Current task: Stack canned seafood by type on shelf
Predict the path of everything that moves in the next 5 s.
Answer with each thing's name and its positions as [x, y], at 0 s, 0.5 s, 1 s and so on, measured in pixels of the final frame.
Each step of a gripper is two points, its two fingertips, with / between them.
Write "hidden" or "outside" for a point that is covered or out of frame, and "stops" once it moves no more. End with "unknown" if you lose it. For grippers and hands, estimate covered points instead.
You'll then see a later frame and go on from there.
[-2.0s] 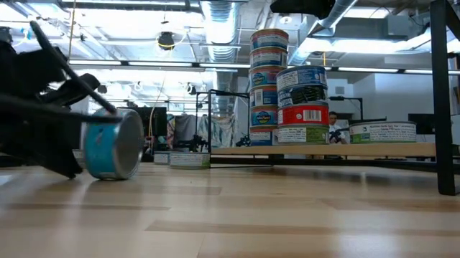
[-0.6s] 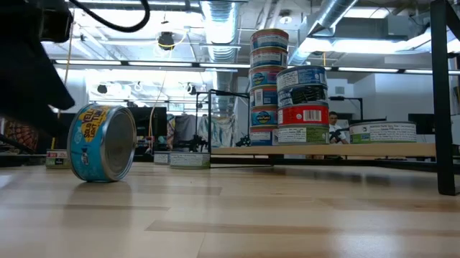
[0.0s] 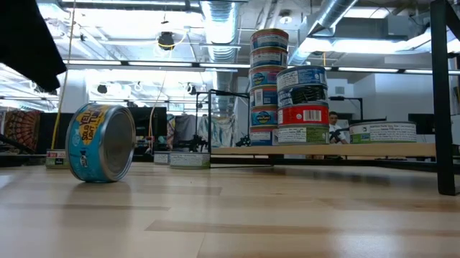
teal and yellow tuna can: [101, 143] [104, 143] [108, 143] [111, 143] [98, 144] [100, 144] [102, 144] [95, 144] [105, 125] [150, 87] [209, 37]
robot's left gripper: [61, 89]/[67, 77] [62, 112]/[81, 102] [92, 115]/[118, 107] [108, 113]/[135, 105] [98, 87]/[95, 90] [134, 69]/[83, 88] [125, 106]/[73, 112] [114, 133]/[81, 138] [107, 126]/[85, 131] [158, 89]/[144, 84] [208, 40]/[205, 26]
robot's right gripper: outside outside outside outside outside outside/[255, 4] outside outside outside outside/[279, 3] outside/[272, 24]

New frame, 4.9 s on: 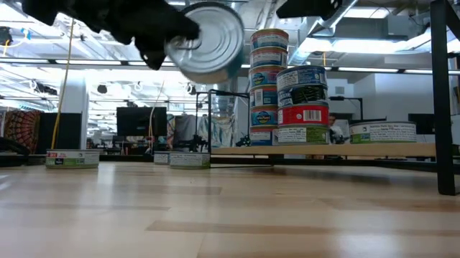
teal and yellow tuna can: [206, 43] [220, 15] [227, 3] [242, 8] [267, 10] [298, 25] [302, 41] [304, 49] [306, 55] [307, 60] [304, 61]
robot's left gripper: [203, 49]/[199, 36] [217, 13]/outside [219, 2]/outside [219, 10]/outside [203, 7]/outside [209, 13]/outside [205, 31]/[203, 16] [205, 32]/[204, 18] [205, 32]/[204, 19] [205, 32]/[204, 20] [199, 31]/[200, 24]
robot's right gripper: outside/[276, 14] [256, 6]/[254, 33] outside/[234, 5] outside/[233, 1] outside/[263, 0] [300, 4]/[301, 19] [299, 26]/[298, 43] [299, 39]/[300, 60] [299, 41]/[304, 70] [298, 40]/[308, 71] [298, 49]/[309, 79]

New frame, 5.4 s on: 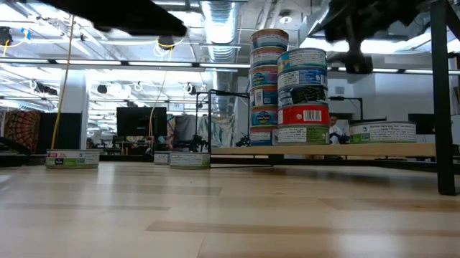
green and white tuna can: [190, 161] [190, 161] [190, 161] [190, 161] [190, 161] [190, 161] [190, 161] [190, 161] [190, 161] [174, 161] [133, 163]
robot's left gripper: [190, 32]/[187, 28] [139, 66]/[134, 60] [146, 56]/[141, 45] [197, 63]/[203, 55] [177, 81]/[180, 77] [154, 114]/[158, 113] [175, 99]/[172, 108] [175, 108]/[177, 120] [177, 123]/[181, 130] [169, 151]/[171, 161] [135, 147]/[125, 148]
robot's right gripper: [311, 32]/[320, 64] outside/[327, 24] [321, 15]/[318, 33] [341, 40]/[339, 52] outside/[328, 21] outside outside outside/[285, 2] outside outside outside

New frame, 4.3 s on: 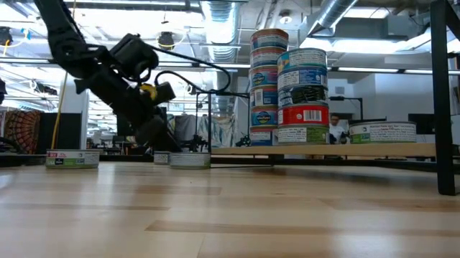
green and white tuna can: [190, 161] [149, 162] [109, 164] [109, 164] [114, 163] [104, 147] [117, 144] [137, 144] [135, 144] [134, 145] [145, 142]
robot's left gripper: [173, 143]/[177, 153] [148, 155]/[144, 163] [132, 117]/[122, 108] [109, 133]/[83, 144] [103, 155]/[80, 174] [93, 167]/[93, 167] [67, 176]/[67, 176] [36, 166]/[29, 169] [123, 78]/[84, 86] [161, 110]/[120, 114] [144, 138]/[102, 139]
robot's right gripper: outside outside outside outside outside outside outside outside outside/[284, 4] outside/[311, 3] outside

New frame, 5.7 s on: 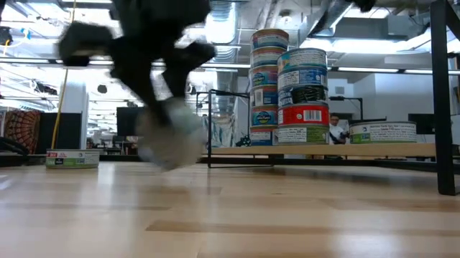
teal and yellow tuna can: [302, 61] [302, 61] [302, 61] hidden hidden hidden hidden hidden hidden hidden [293, 65]
green and white tuna can: [171, 135] [258, 95] [346, 55] [365, 66] [385, 77] [389, 85] [389, 92] [389, 99] [386, 104] [384, 109] [382, 112]
robot's left gripper: [176, 125]/[159, 129] [306, 23]/[305, 31] [337, 39]/[341, 51] [352, 34]/[357, 44] [378, 67]/[383, 81] [381, 83]/[383, 98] [377, 88]/[382, 110] [380, 84]/[388, 101] [373, 96]/[379, 113] [375, 86]/[382, 99] [377, 90]/[384, 104]

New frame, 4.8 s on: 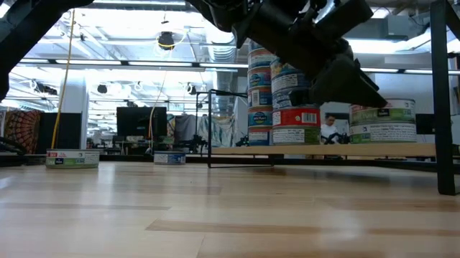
blue seafood can: [170, 158] [170, 158] [170, 158] [170, 158] [170, 158] [171, 158] [169, 157] [167, 156] [159, 156] [154, 158] [157, 159]
robot's left gripper: [373, 90]/[380, 102] [358, 79]/[361, 93] [201, 167]/[174, 177] [146, 133]/[142, 144] [170, 120]/[167, 134] [171, 137]/[167, 151] [181, 126]/[178, 141] [167, 145]/[160, 159] [160, 117]/[152, 132] [155, 124]/[151, 138] [149, 148]/[141, 159]

